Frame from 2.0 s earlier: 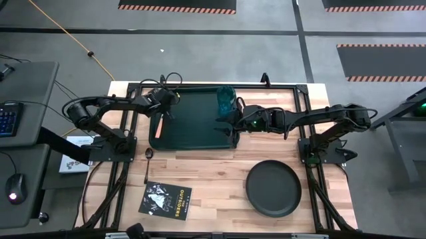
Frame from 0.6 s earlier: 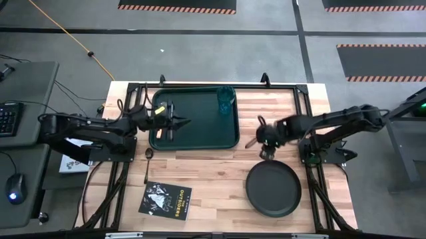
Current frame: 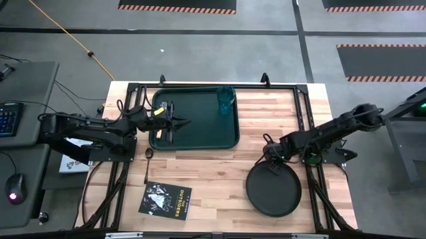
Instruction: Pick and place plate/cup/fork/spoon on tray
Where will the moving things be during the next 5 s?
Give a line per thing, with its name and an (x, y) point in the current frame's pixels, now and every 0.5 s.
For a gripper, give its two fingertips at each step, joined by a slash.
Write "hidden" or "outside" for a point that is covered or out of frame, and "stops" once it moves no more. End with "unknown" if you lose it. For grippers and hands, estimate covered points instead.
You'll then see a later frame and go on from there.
round black plate: (274, 189) (267, 187) (253, 178) (236, 167) (220, 157) (204, 138) (198, 130) (192, 122) (194, 121) stops
robot's left gripper: (191, 120)/(191, 120) (184, 121)/(184, 121) (175, 127)/(175, 127) (176, 127)/(176, 127) (176, 125)/(176, 125) stops
robot's right gripper: (275, 165)/(278, 160) (276, 165)/(276, 165) (260, 166)/(260, 166) (247, 161)/(247, 161) (238, 142)/(238, 142) (224, 123)/(224, 123) (215, 114)/(215, 114) (214, 114)/(215, 113) (215, 115)/(217, 114) (216, 116)/(218, 115) (216, 119)/(218, 118)

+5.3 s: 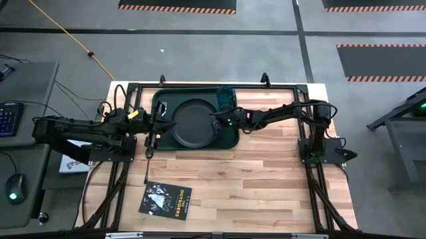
robot's right gripper: (216, 119)/(218, 117) (217, 117)/(219, 116) (216, 118)/(219, 116) (215, 118)/(220, 114) (227, 131)/(228, 129) (223, 131)/(223, 131) (217, 143)/(217, 143) (209, 150)/(209, 150) (202, 151)/(202, 151) (204, 146)/(204, 146) (205, 141)/(205, 141)

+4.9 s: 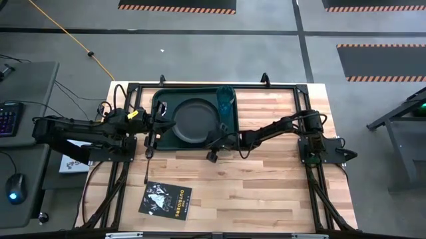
robot's left gripper: (175, 122)/(175, 122) (176, 122)/(176, 122) (176, 123)/(176, 123) (176, 122)/(176, 122) (176, 122)/(176, 122) (179, 120)/(179, 122) (187, 117)/(188, 130) (164, 134)/(171, 143) (140, 153)/(149, 160) (145, 158)/(154, 165) (146, 161)/(154, 168)
robot's right gripper: (205, 141)/(205, 141) (205, 147)/(205, 147) (238, 139)/(238, 139) (243, 121)/(243, 121) (235, 117)/(235, 117) stops

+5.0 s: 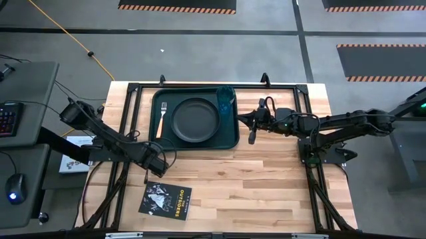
black spoon: (148, 165) (151, 168) (156, 170) (161, 173) (162, 173) (162, 173) (163, 170) (166, 146) (165, 127) (166, 121) (167, 122)
robot's left gripper: (146, 161)/(154, 168) (151, 165)/(157, 170) (160, 169)/(163, 173) (163, 167)/(165, 172) (162, 168)/(164, 174) (161, 169)/(162, 175) (162, 170)/(162, 171) (165, 146)/(165, 146) (168, 124)/(168, 124) (167, 117)/(167, 117) (168, 121)/(168, 121)

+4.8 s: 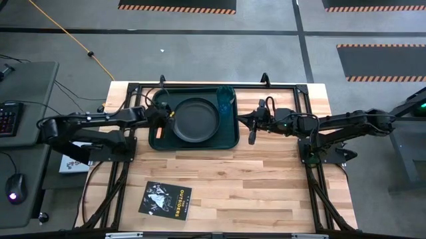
robot's left gripper: (166, 121)/(166, 121) (166, 122)/(167, 122) (168, 122)/(168, 122) (169, 122)/(170, 122) (166, 117)/(170, 119) (169, 104)/(173, 106) (193, 127)/(193, 128) (171, 129)/(171, 129) (164, 135)/(164, 135) (167, 131)/(167, 131) (168, 135)/(168, 135)

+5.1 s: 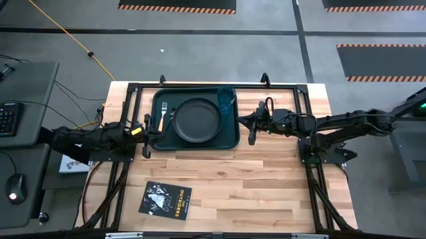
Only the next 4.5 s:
robot's right gripper: (237, 119)/(237, 119) (248, 117)/(248, 117) (268, 122)/(268, 122) (270, 126)/(270, 126) (267, 129)/(267, 129) stops

